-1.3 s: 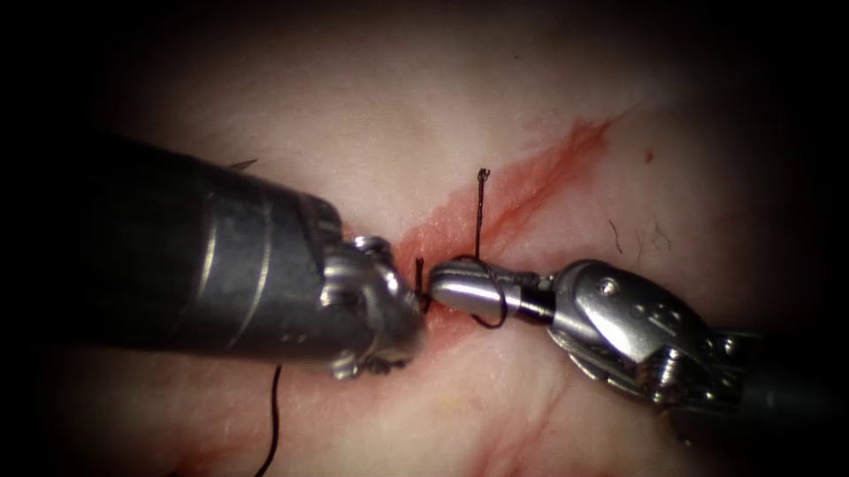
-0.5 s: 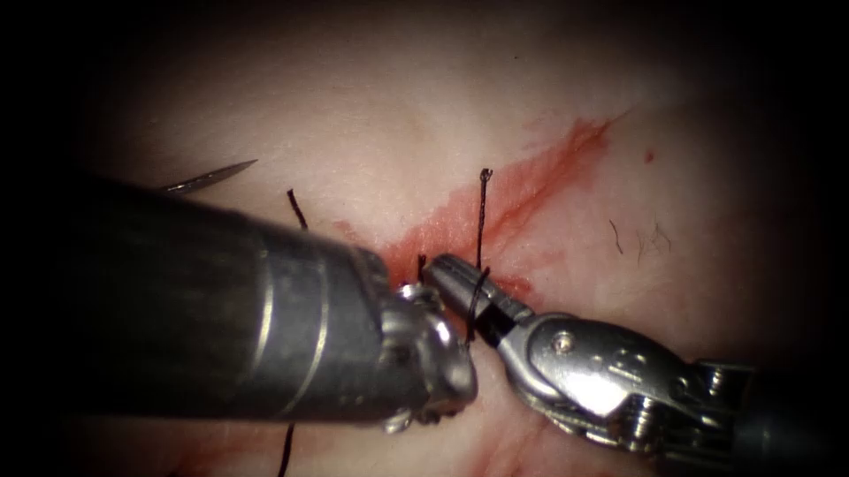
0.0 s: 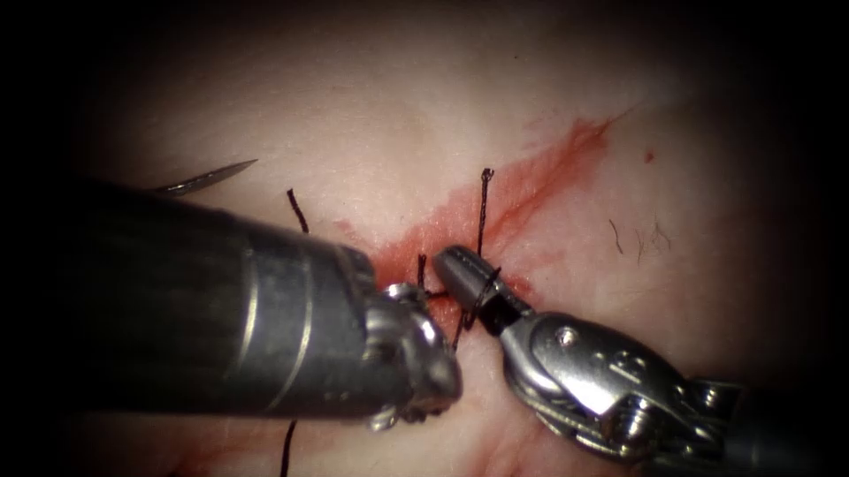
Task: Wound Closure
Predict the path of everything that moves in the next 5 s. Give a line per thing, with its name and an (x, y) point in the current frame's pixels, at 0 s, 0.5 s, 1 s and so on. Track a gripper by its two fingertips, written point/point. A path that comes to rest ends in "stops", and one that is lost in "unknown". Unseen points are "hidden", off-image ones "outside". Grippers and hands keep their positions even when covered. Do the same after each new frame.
black suture thread: (389, 344) (391, 345) (393, 346) (395, 347) (401, 347) (402, 347) (385, 325) (365, 283) (366, 263) (370, 259) (376, 264)
short black thread piece: (316, 242) (316, 242) (316, 242) (316, 242) (316, 242) (316, 242) (316, 242) hidden (350, 236) stops
left gripper: (436, 368)/(431, 375) (440, 368)/(435, 375) (444, 368)/(438, 375) (447, 368)/(442, 375) (460, 371)/(455, 377) (466, 373)/(460, 379) (441, 338)/(436, 345) (420, 252)/(415, 258) (466, 173)/(459, 177) (473, 153)/(466, 156) (468, 157)/(461, 159)
right gripper: (436, 260)/(447, 249) (443, 256)/(463, 245) (450, 253)/(478, 240) (456, 249)/(494, 236) (460, 247)/(498, 236) (453, 237)/(493, 226) (471, 231)/(486, 224) (490, 249)/(501, 240) (494, 268)/(500, 255) (508, 279)/(509, 262) (526, 272)/(529, 255)

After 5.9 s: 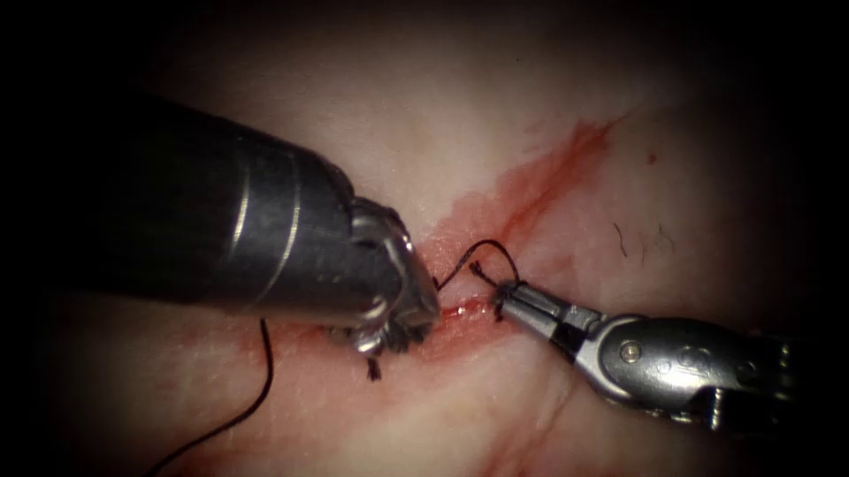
black suture thread: (338, 311) (336, 300) (325, 278) (362, 256) (355, 262) (336, 284) (305, 270) (299, 245) (395, 232) (385, 248) (387, 258)
short black thread piece: (358, 325) (361, 326) (362, 314) (395, 222) (356, 287) (330, 334) (333, 336) (334, 335) (332, 337) stops
left gripper: (409, 325)/(402, 329) (402, 316)/(395, 320) (419, 253)/(413, 257) (468, 159)/(461, 162) (416, 221)/(409, 224) (377, 279)/(370, 282) (359, 270)/(351, 272) (387, 217)/(379, 221) (523, 72)/(515, 74) (442, 119)/(434, 122) (404, 133)/(396, 135)
right gripper: (497, 299)/(505, 286) (539, 274)/(553, 259) (552, 314)/(558, 297) (508, 292)/(512, 275) (528, 301)/(532, 285) (530, 306)/(535, 290) (526, 308)/(530, 292) (523, 314)/(527, 297) (504, 339)/(504, 322) (481, 356)/(480, 341) (472, 355)/(470, 340)

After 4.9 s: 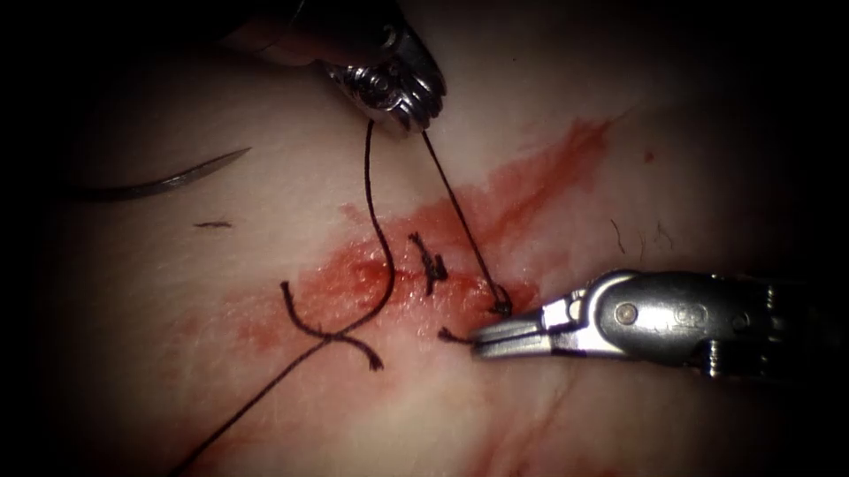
black suture thread: (387, 257) (387, 262) (390, 266) (391, 270) (390, 275) (385, 286) (379, 297) (396, 288) (422, 282) (426, 278) (428, 278)
left gripper: (405, 131)/(397, 134) (403, 139)/(395, 142) (402, 141)/(394, 144) (400, 143)/(392, 146) (400, 142)/(392, 145) (414, 143)/(407, 148) (428, 144)/(423, 151) (472, 127)/(467, 133) (517, 99)/(512, 105) (528, 86)/(523, 93) (535, 85)/(530, 92)
right gripper: (472, 351)/(471, 337) (471, 370)/(468, 354) (471, 376)/(468, 360) (470, 382)/(468, 366) (480, 388)/(476, 365) (538, 394)/(535, 326) (596, 399)/(594, 287) (591, 296)/(622, 206) (531, 273)/(575, 196) (552, 293)/(587, 211) (545, 292)/(577, 209)

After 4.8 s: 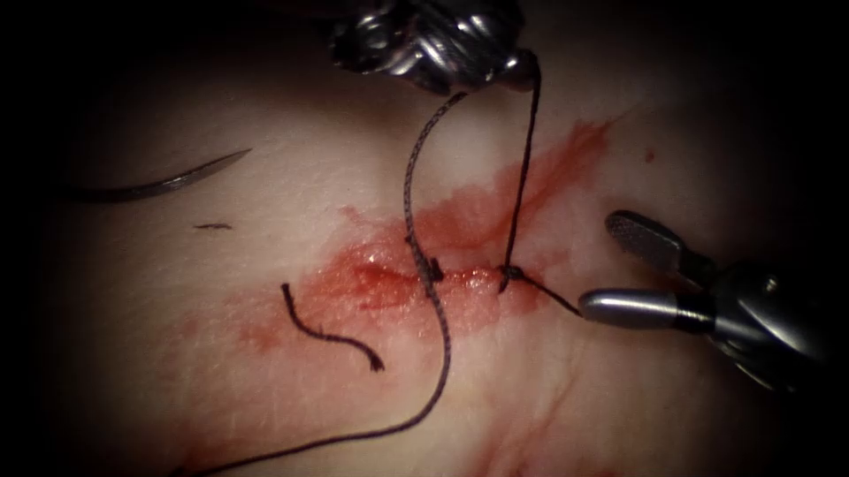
black suture thread: (426, 276) (432, 282) (434, 284) (434, 284) (433, 282) (431, 277) (350, 277) (241, 246) (267, 238) (231, 254) (253, 238)
left gripper: (531, 81)/(525, 87) (543, 92)/(537, 98) (547, 95)/(542, 101) (548, 96)/(543, 103) (551, 94)/(546, 101) (554, 93)/(549, 101) (411, 116)/(404, 123) (223, 120)/(215, 127) (299, 29)/(292, 38) outside (186, 8)/(162, 69)
right gripper: (580, 303)/(609, 217) (493, 276)/(528, 197) (436, 266)/(473, 190) (411, 258)/(448, 182) (408, 237)/(436, 187) (421, 223)/(430, 203) (482, 175)/(490, 161) (606, 160)/(614, 144) (599, 189)/(615, 150) (580, 215)/(609, 149) (552, 248)/(588, 160)

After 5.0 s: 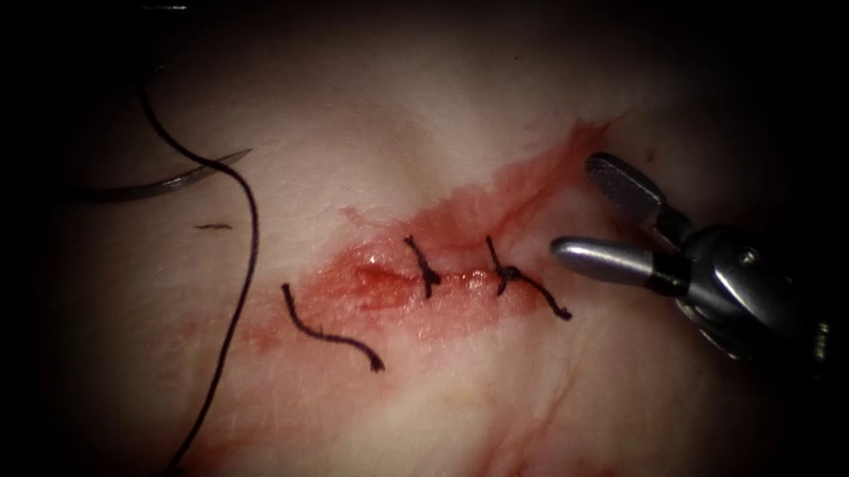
black suture thread: (253, 238) (308, 241) (303, 242) (269, 233) (235, 216) (250, 234) (259, 245) stops
left gripper: (186, 8)/(162, 69) (261, 46)/(210, 101) (263, 48)/(210, 103) (264, 52)/(212, 106) outside outside (469, 64)/(463, 74) (515, 156)/(507, 171) (561, 249)/(550, 267) (569, 259)/(559, 284) (550, 215)/(545, 246)
right gripper: (552, 248)/(588, 160) (367, 269)/(378, 250) (284, 288)/(322, 191) (266, 267)/(273, 250) (253, 359)/(257, 336) (381, 431)/(389, 358) (496, 458)/(507, 353) (593, 416)/(605, 309) (690, 374)/(702, 265) (698, 364)/(714, 255) (649, 375)/(669, 268)

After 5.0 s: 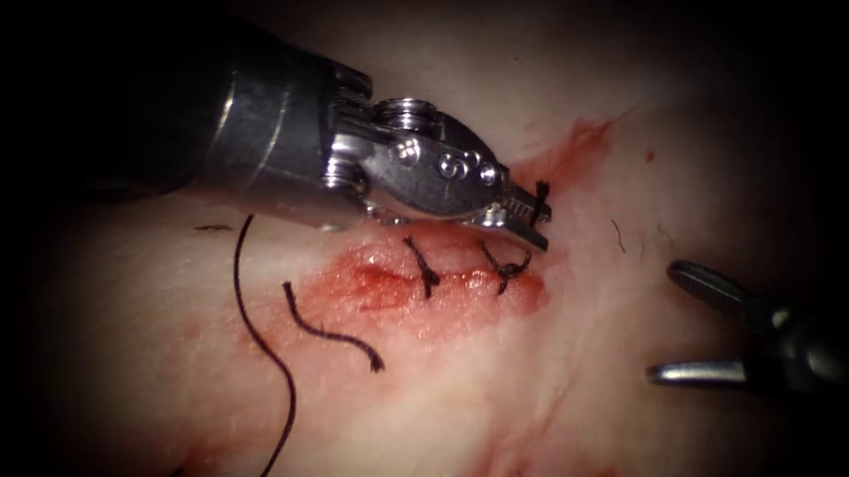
left gripper: (550, 215)/(545, 246) (546, 211)/(542, 237) (541, 207)/(540, 228) (538, 203)/(539, 222) (540, 195)/(548, 227) (552, 197)/(558, 223) (559, 204)/(561, 217) (563, 207)/(563, 216) stops
right gripper: (649, 375)/(669, 268) (607, 339)/(634, 247) (564, 303)/(599, 227) (539, 273)/(579, 210) (580, 264)/(616, 209) (598, 275)/(630, 219) (560, 271)/(597, 216) (506, 263)/(549, 212) (474, 257)/(517, 211) (442, 248)/(486, 204) (434, 245)/(478, 203)

